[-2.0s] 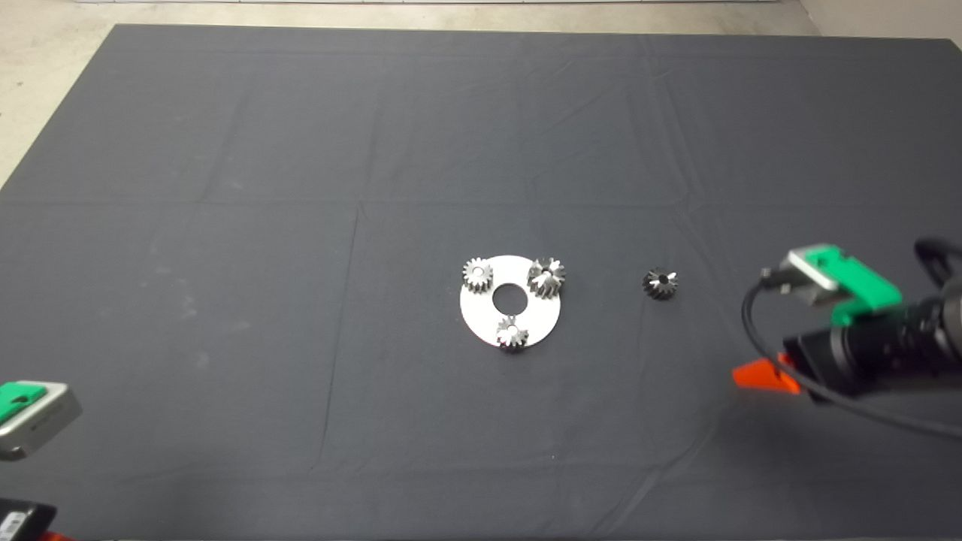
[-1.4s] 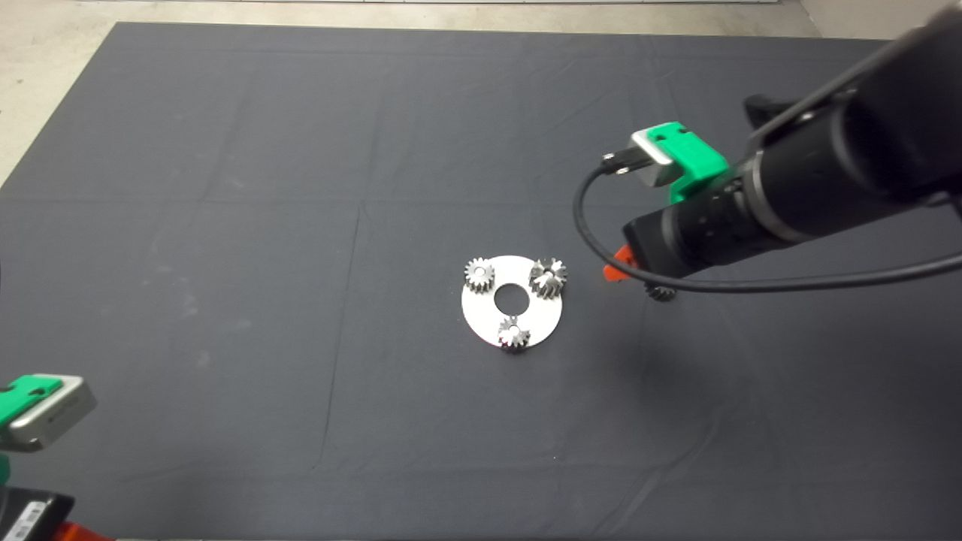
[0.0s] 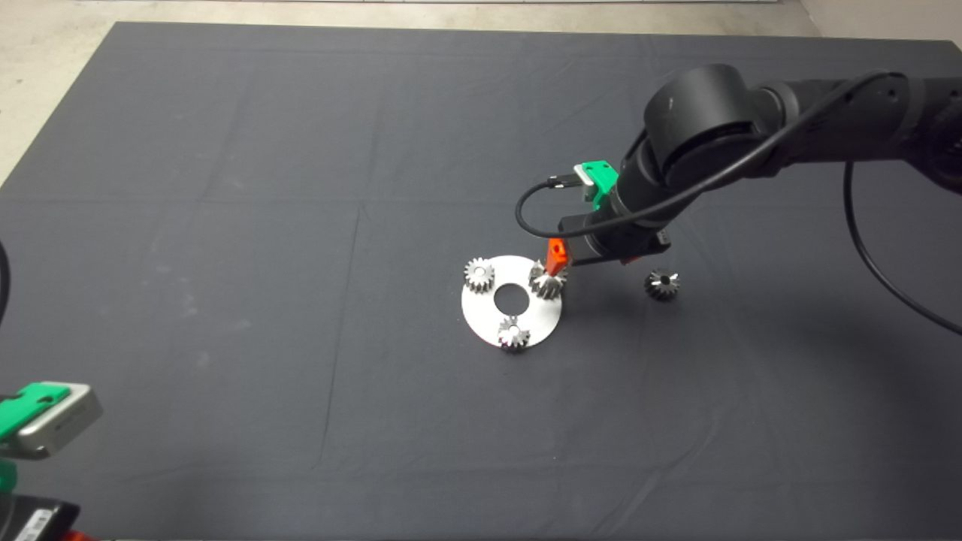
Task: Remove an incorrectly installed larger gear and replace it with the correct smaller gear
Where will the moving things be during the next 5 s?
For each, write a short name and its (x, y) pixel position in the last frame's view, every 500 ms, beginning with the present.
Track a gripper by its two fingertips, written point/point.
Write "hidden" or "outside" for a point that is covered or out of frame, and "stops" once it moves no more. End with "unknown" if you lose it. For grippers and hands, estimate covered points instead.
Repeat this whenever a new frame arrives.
robot's left gripper: outside outside outside outside outside outside stops
robot's right gripper: (555, 273)/(619, 263) (543, 285)/(608, 276) (528, 302)/(593, 295) (506, 305)/(571, 295) (516, 298)/(580, 287) (539, 286)/(601, 276) (535, 286)/(596, 274) (525, 289)/(584, 272) (525, 288)/(583, 271) (526, 279)/(577, 263) (526, 281)/(573, 267)

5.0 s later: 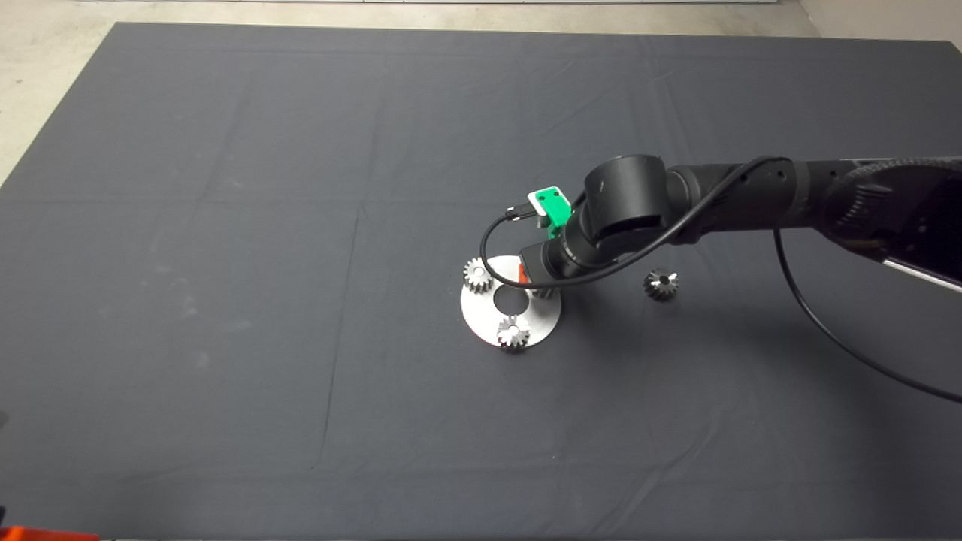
large silver bevel gear: (547, 277) (547, 277) (547, 277) (547, 277) (547, 277) (546, 251) (567, 243) (662, 285) (672, 309) (656, 326) (654, 334)
robot's left gripper: outside/(95, 539) outside/(95, 539) outside/(95, 539) outside/(95, 539) outside/(96, 539) outside/(96, 539) outside/(96, 539) outside/(109, 532) (28, 538)/(115, 528) stops
robot's right gripper: (526, 281)/(573, 267) (528, 279)/(567, 268) (530, 282)/(564, 271) (531, 283)/(560, 274) (531, 283)/(558, 274) (533, 261)/(561, 252) (546, 247)/(576, 239) (664, 283)/(695, 280) (675, 307)/(706, 303) (647, 332)/(677, 326) (645, 335)/(678, 329)

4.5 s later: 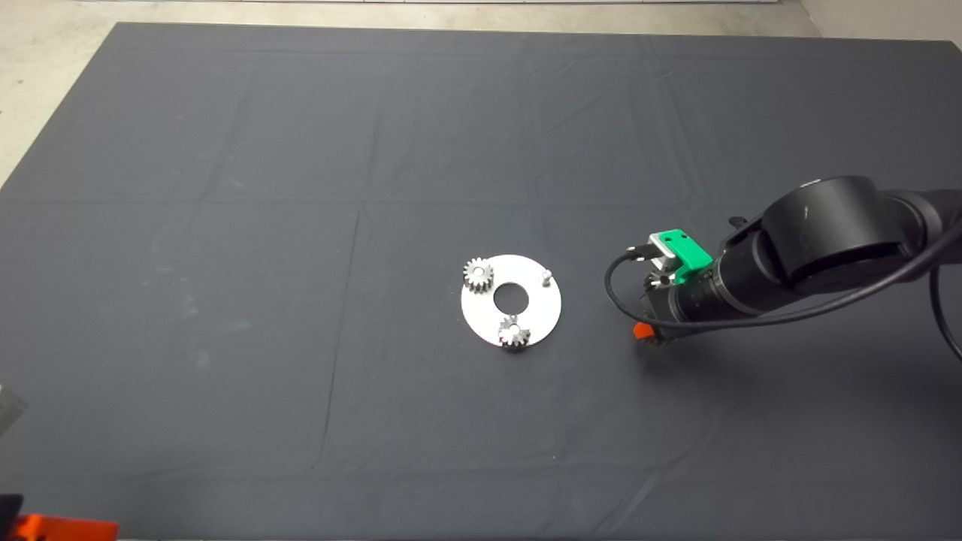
robot's right gripper: (646, 333)/(676, 326) (645, 335)/(678, 329) (637, 335)/(679, 327) (646, 297)/(692, 294) (658, 267)/(707, 268) (648, 262)/(695, 264) (641, 279)/(685, 280) (644, 279)/(688, 279) (647, 288)/(686, 288) (648, 290)/(680, 290) (649, 291)/(675, 291)

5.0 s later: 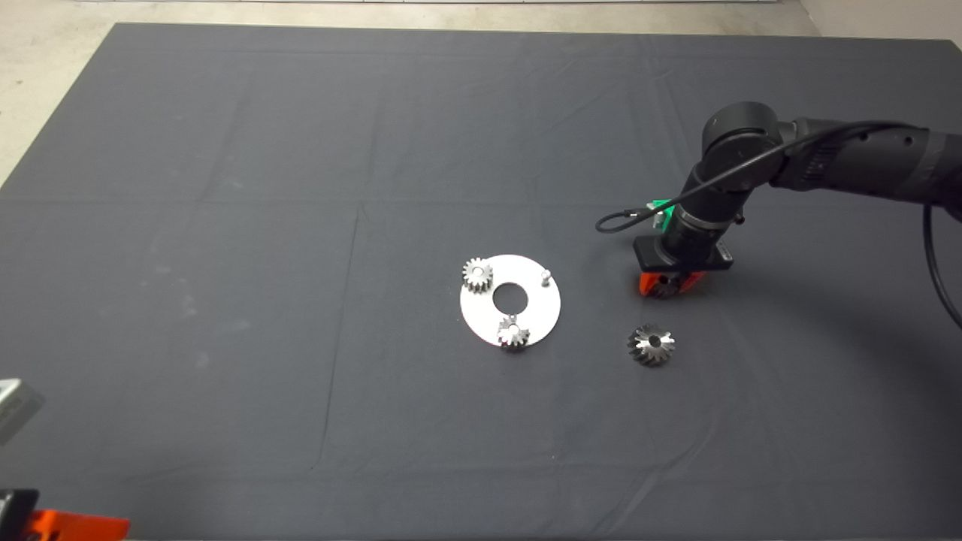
small silver bevel gear: (663, 284) (652, 282) (641, 272) (623, 212) (595, 219) (565, 219) (544, 231) (541, 254) (544, 263) stops
robot's left gripper: (42, 531)/(127, 524) (42, 531)/(127, 524) (43, 530)/(127, 524) outside outside stops
robot's right gripper: (649, 291)/(675, 291) (642, 291)/(666, 290) (633, 267)/(657, 264) (612, 207)/(638, 203) (583, 225)/(609, 223) (554, 223)/(579, 221) (530, 243)/(554, 240) (527, 264)/(551, 262) stops

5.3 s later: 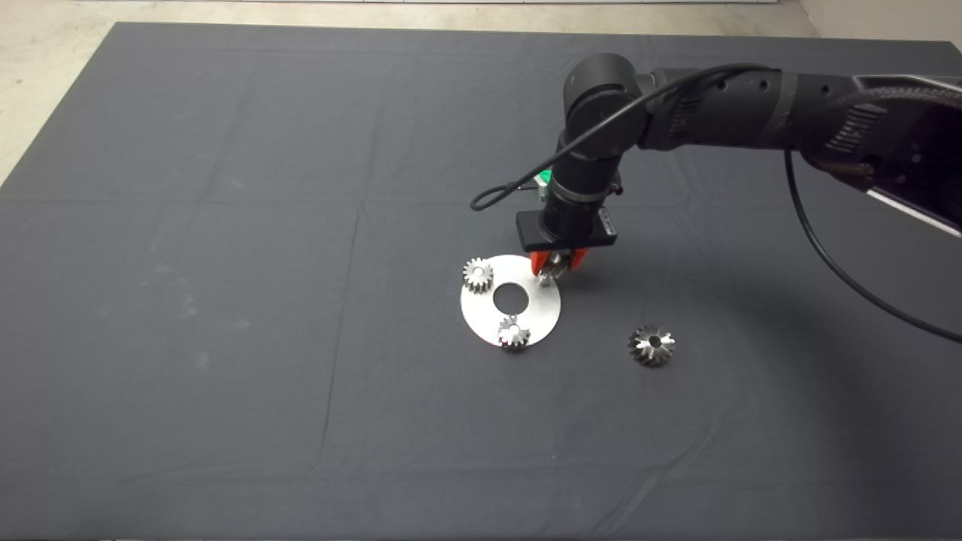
robot's right gripper: (542, 271)/(565, 270) (547, 275)/(569, 274) (544, 280)/(566, 279) (538, 283)/(561, 281) (537, 282)/(559, 280) (537, 281)/(560, 279) (538, 279)/(560, 277) (537, 279)/(559, 277) (529, 265)/(552, 262) (530, 241)/(554, 238) (532, 264)/(555, 261)

